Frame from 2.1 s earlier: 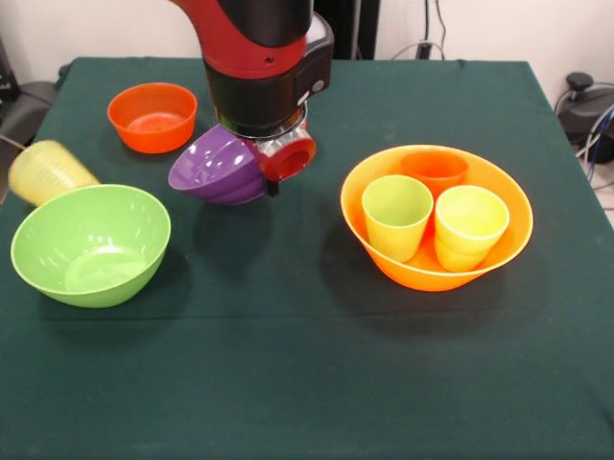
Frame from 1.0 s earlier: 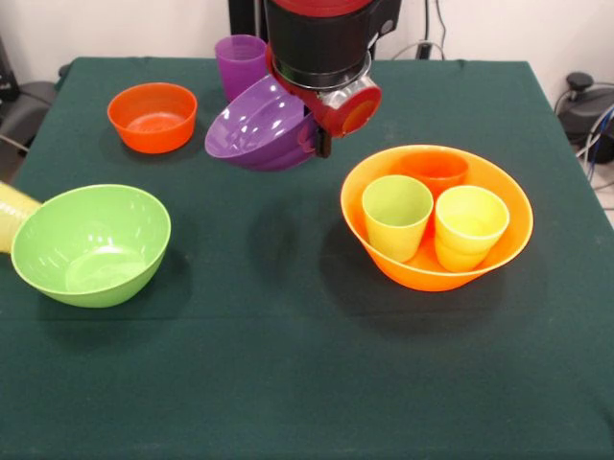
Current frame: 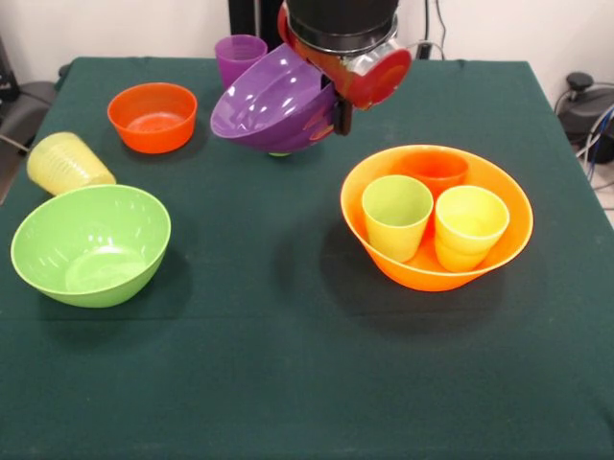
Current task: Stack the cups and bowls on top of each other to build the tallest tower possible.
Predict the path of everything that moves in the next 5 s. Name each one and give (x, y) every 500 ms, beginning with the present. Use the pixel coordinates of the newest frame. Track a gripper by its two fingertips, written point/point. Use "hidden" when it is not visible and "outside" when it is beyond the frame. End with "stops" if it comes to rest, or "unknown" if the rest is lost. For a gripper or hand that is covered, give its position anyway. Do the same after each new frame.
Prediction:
purple bowl: (278, 99) (295, 104) (329, 115) (388, 116) (435, 125) (456, 146) (466, 164) (463, 160) (454, 151) (453, 147) (451, 145)
translucent pale yellow cup: (70, 170) (48, 185) (21, 210) (18, 217) (22, 210) (37, 189) (44, 184) (32, 194) (23, 205) (25, 202) (30, 196)
gripper: (337, 128)/(337, 128) (352, 133)/(352, 133) (402, 144)/(402, 144) (477, 144)/(477, 144) (523, 156)/(523, 156) (532, 184)/(532, 184) (538, 204)/(538, 204) (533, 201)/(533, 201) (521, 192)/(521, 192) (517, 188)/(517, 188) (514, 186)/(514, 186)

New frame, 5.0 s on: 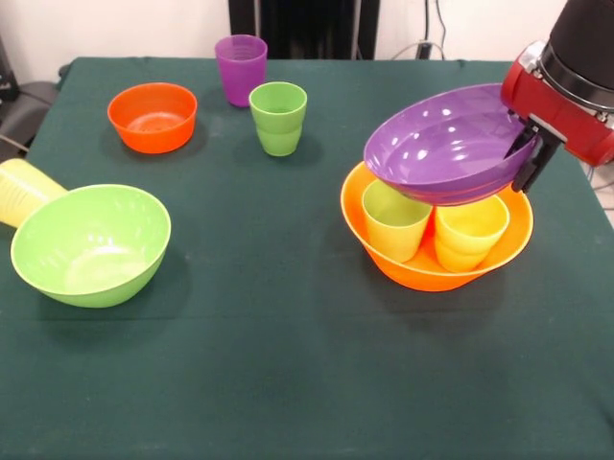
purple bowl: (451, 145) (437, 141) (425, 135) (413, 135) (408, 148) (413, 153) (422, 153) (428, 153) (426, 153) stops
smooth lime cup: (397, 218) (397, 218) (397, 218) (397, 218) (400, 220) (404, 224) (408, 227) (409, 228) (404, 225) (399, 222) (399, 221)
gripper: (514, 186)/(514, 186) (498, 183)/(498, 183) (479, 177)/(479, 177) (463, 178)/(463, 178) (459, 193)/(459, 193) (466, 195)/(466, 195) (478, 194)/(478, 194) (486, 193)/(486, 193) (479, 195)/(479, 195) (471, 197)/(471, 197) (471, 197)/(471, 197)

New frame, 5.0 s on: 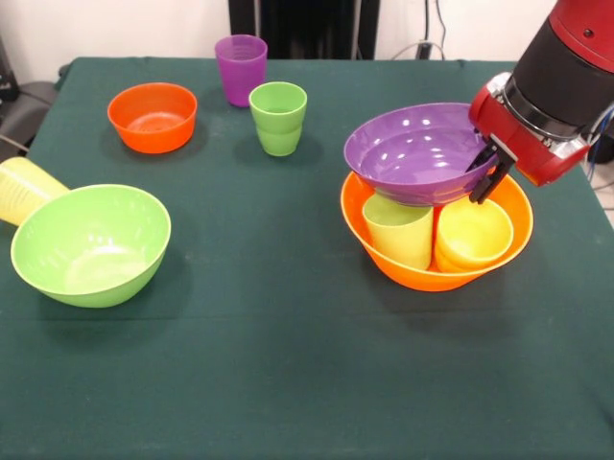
purple bowl: (422, 153) (423, 154) (426, 155) (425, 157) (423, 158) (419, 166) (426, 176) (433, 181) (442, 183) (458, 182) (464, 177)
smooth lime cup: (399, 221) (399, 221) (400, 222) (400, 224) (400, 225) (400, 228) (405, 229) stops
gripper: (471, 197)/(471, 197) (472, 197)/(472, 197) (476, 200)/(476, 200) (475, 203)/(475, 203) (473, 206)/(473, 206) (472, 213)/(472, 213) (483, 223)/(483, 223) (492, 226)/(492, 226) (505, 226)/(505, 226) (521, 223)/(521, 223) (528, 217)/(528, 217)

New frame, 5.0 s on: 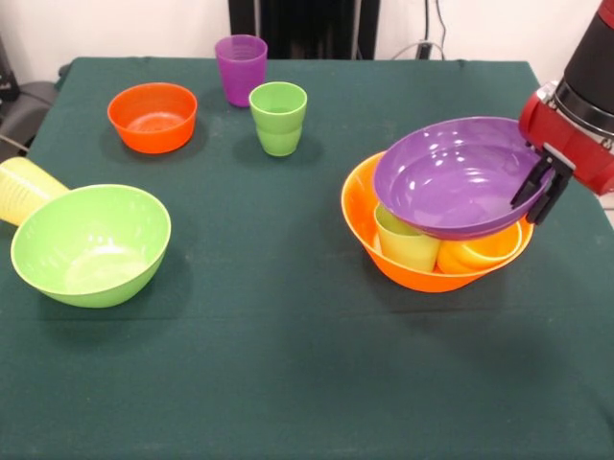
purple bowl: (464, 177) (474, 166) (478, 161) (477, 161) (475, 162) (471, 164) (459, 166) (433, 169) (421, 177) (417, 182) (415, 183)
gripper: (528, 217)/(528, 217) (536, 204)/(536, 204) (534, 202)/(534, 202) (533, 202)/(533, 202) (530, 205)/(530, 205) (525, 208)/(525, 208) (510, 211)/(510, 211) (487, 211)/(487, 211) (481, 242)/(455, 214) (476, 250)/(449, 223) (476, 250)/(450, 222)

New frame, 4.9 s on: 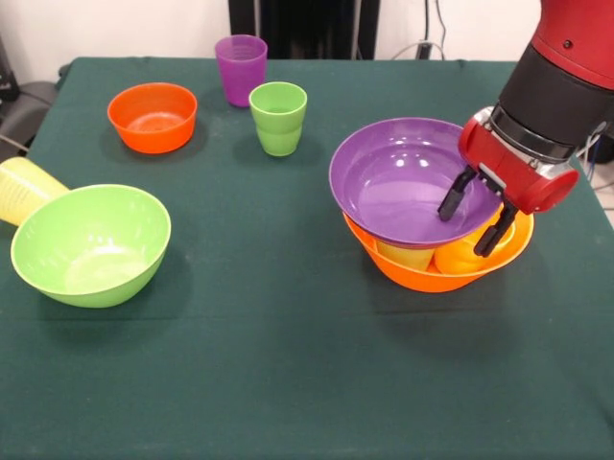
purple bowl: (416, 183) (410, 180) (398, 179) stops
gripper: (476, 250)/(450, 223) (469, 239)/(444, 212) (481, 193)/(456, 166) (513, 168)/(483, 142) (515, 153)/(486, 127) (484, 76)/(459, 47) outside outside (277, 18)/outside (240, 67)/(227, 39) (214, 110)/(202, 81)

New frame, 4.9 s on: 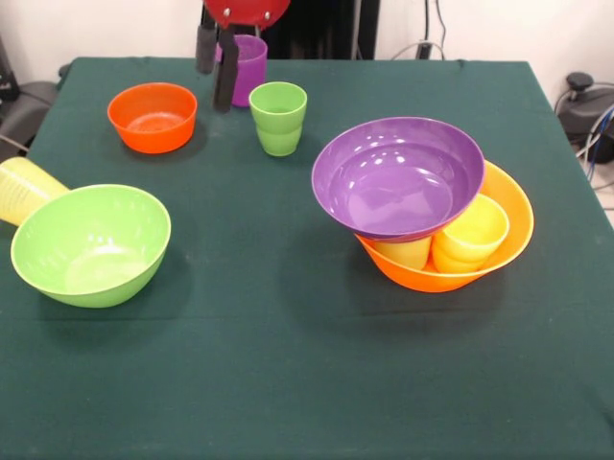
gripper: (219, 95)/(207, 67) (210, 148)/(197, 120) (230, 186)/(216, 157) (252, 203)/(237, 174) (264, 208)/(248, 179) (281, 212)/(263, 184) (303, 214)/(283, 185) (311, 214)/(290, 185) (310, 213)/(290, 185) (309, 218)/(288, 189) (306, 223)/(286, 195)

